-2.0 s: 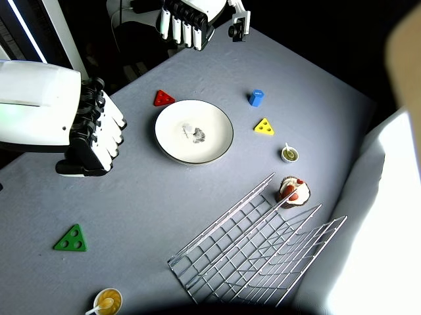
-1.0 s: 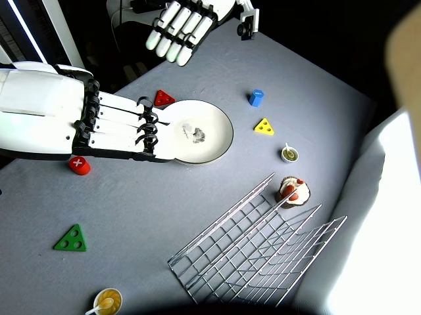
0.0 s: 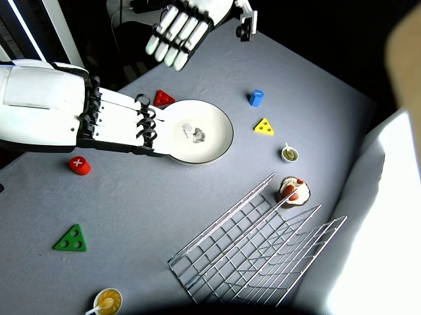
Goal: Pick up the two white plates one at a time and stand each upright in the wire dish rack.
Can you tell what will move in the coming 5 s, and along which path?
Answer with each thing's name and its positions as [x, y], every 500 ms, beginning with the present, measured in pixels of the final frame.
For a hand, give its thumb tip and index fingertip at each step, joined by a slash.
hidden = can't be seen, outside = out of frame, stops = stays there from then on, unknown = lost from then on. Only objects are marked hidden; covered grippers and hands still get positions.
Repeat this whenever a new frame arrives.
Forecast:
white plate with dark rim and leaf print: [194, 132] [194, 132] [194, 132] [194, 132] [195, 132] [192, 132] [182, 136] [177, 140] stops
left robot hand: [87, 74]/[173, 117] [88, 74]/[174, 117] [90, 71]/[176, 116] [90, 68]/[175, 107] [77, 79]/[171, 99] [74, 87]/[168, 91] [82, 115]/[168, 100] [107, 158]/[181, 121] [122, 162]/[189, 129] [137, 162]/[192, 136] [149, 168]/[186, 146]
right robot hand: [164, 10]/[149, 53] [156, 34]/[159, 84] [160, 52]/[172, 104] [172, 62]/[189, 112] [176, 64]/[193, 113] [171, 69]/[187, 117] [160, 77]/[176, 124] [152, 81]/[169, 129] [150, 83]/[167, 130] stops

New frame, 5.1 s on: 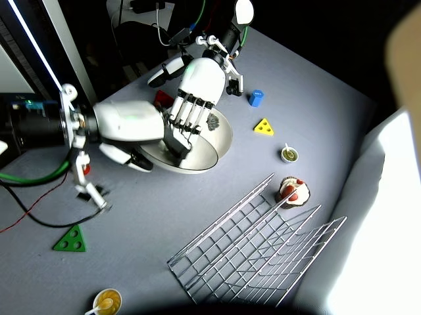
white plate with dark rim and leaf print: [178, 141] [178, 139] [187, 132] [205, 120] [229, 128] [249, 142] [268, 169] [288, 225] [284, 221] [281, 214] [276, 227]
left robot hand: [152, 169]/[185, 148] [151, 155]/[182, 141] [160, 137]/[191, 122] [178, 113]/[212, 96] [204, 109]/[241, 96] [226, 117]/[266, 109] [248, 152]/[293, 143] [280, 220]/[323, 219] [276, 215]/[322, 215] [270, 205]/[315, 203] [267, 207]/[308, 215]
right robot hand: [149, 85]/[166, 131] [155, 79]/[173, 128] [180, 62]/[205, 114] [203, 46]/[230, 100] [210, 43]/[239, 98] [209, 45]/[239, 97] [208, 48]/[239, 96] stops

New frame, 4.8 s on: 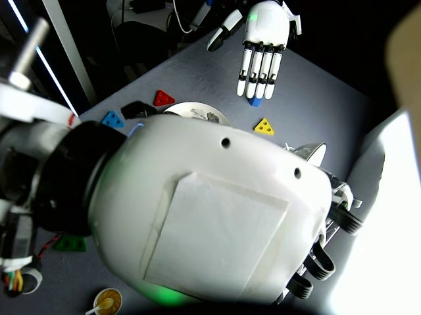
white plate with dark rim and leaf print: [280, 217] [272, 242] [289, 239] [286, 237] [279, 246] [274, 248] [265, 251] [266, 249] stops
left robot hand: [270, 210]/[315, 210] [262, 202]/[297, 223] [280, 200]/[314, 222] [280, 204]/[311, 221] [273, 218]/[300, 241] [268, 223]/[292, 247] [258, 231]/[280, 254] [265, 224]/[280, 251] [287, 206]/[292, 255] [298, 192]/[315, 264] [292, 158]/[348, 251]
right robot hand: [209, 50]/[240, 95] [209, 50]/[240, 95] [207, 49]/[237, 94] [200, 44]/[224, 90] [192, 42]/[211, 89] [184, 40]/[199, 90] [179, 47]/[191, 96] [175, 51]/[189, 100] [173, 54]/[187, 103] [174, 57]/[187, 106] [173, 60]/[187, 109]

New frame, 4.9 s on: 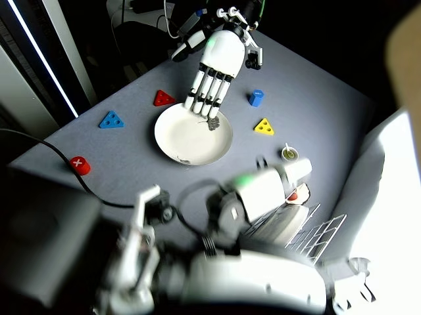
white plate with ginkgo leaf print: [193, 133] [196, 128] [198, 124] [199, 122] [199, 122] [199, 122] [200, 121] [200, 121] [199, 120] [196, 116] [210, 102]
left robot hand: [310, 166]/[362, 266] [219, 128]/[292, 191] [158, 121]/[241, 139] [146, 150]/[224, 125] [147, 141]/[218, 119] [148, 133]/[213, 114] [156, 131]/[209, 114] [164, 131]/[205, 116] [169, 130]/[199, 115] [166, 120]/[195, 105] [183, 95]/[216, 85]
right robot hand: [173, 60]/[187, 108] [173, 62]/[188, 110] [172, 63]/[188, 112] [172, 63]/[188, 112] [172, 63]/[188, 112] [172, 62]/[188, 112] [173, 62]/[190, 111] [174, 61]/[191, 110] [177, 59]/[197, 107] [189, 49]/[214, 97] [198, 42]/[223, 88]

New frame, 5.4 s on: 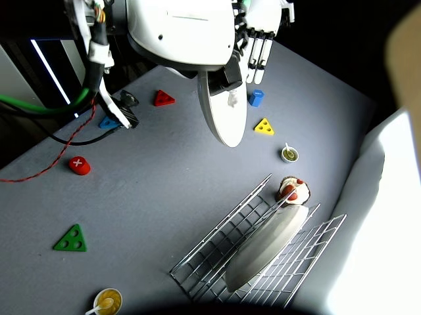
white plate with ginkgo leaf print: [222, 91] [232, 101] [246, 111] [253, 136] [256, 153] [261, 159] [247, 170] [241, 185] [253, 194] [254, 201] [246, 209]
left robot hand: [197, 75]/[232, 69] [206, 77]/[247, 67] [222, 88]/[267, 75] [230, 115]/[274, 106] [234, 129]/[276, 127] [235, 133]/[278, 139] [216, 147]/[255, 154] [212, 167]/[247, 172] [229, 178]/[262, 183] [233, 188]/[265, 193] [228, 197]/[259, 202]
right robot hand: [205, 36]/[231, 81] [207, 34]/[234, 81] [206, 34]/[236, 80] [206, 34]/[235, 79] [207, 35]/[239, 79] [211, 38]/[247, 80] [207, 36]/[240, 80] stops

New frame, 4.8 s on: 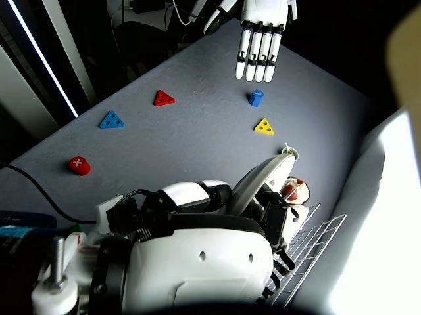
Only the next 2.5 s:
white plate with ginkgo leaf print: [249, 205] [243, 214] [238, 223] stops
left robot hand: [230, 194]/[261, 199] [225, 202]/[255, 208] [223, 204]/[256, 213] [233, 184]/[280, 200] [230, 141]/[294, 157] [223, 94]/[304, 106]

